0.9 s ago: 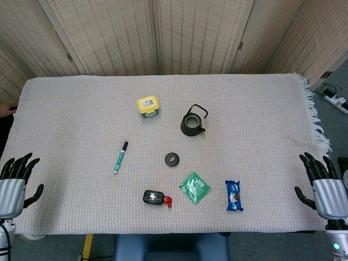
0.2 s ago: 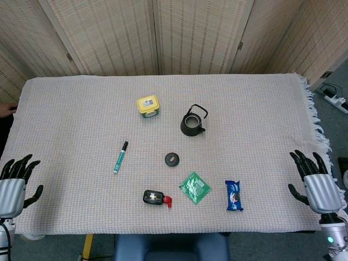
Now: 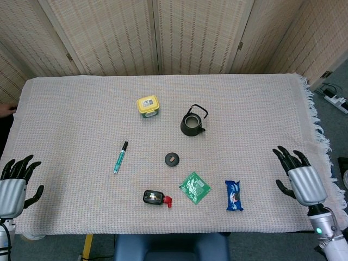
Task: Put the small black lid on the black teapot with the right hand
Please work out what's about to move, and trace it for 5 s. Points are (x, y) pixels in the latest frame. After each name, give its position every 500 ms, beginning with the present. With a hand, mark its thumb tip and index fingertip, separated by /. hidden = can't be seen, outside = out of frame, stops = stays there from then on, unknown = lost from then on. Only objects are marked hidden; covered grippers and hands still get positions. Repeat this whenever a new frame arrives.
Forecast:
right robot hand: (277, 181)/(273, 150) (226, 173)/(213, 146) (193, 170)/(176, 146) (181, 168)/(163, 148) (175, 168)/(159, 152) (173, 165)/(159, 153) (173, 164)/(160, 153) (172, 163)/(161, 154) (175, 158)/(164, 148) (190, 134)/(182, 126) (196, 123)/(188, 114)

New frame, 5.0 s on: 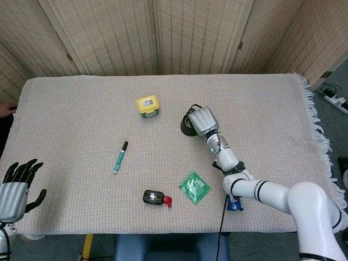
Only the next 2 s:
left robot hand: (45, 190)/(43, 163) (43, 190)/(41, 164) (45, 189)/(42, 163) (47, 185)/(45, 159) (49, 183)/(47, 157)
right robot hand: (196, 123)/(188, 114) (192, 123)/(183, 114) (194, 123)/(185, 111) (207, 132)/(198, 114) (215, 138)/(205, 116)

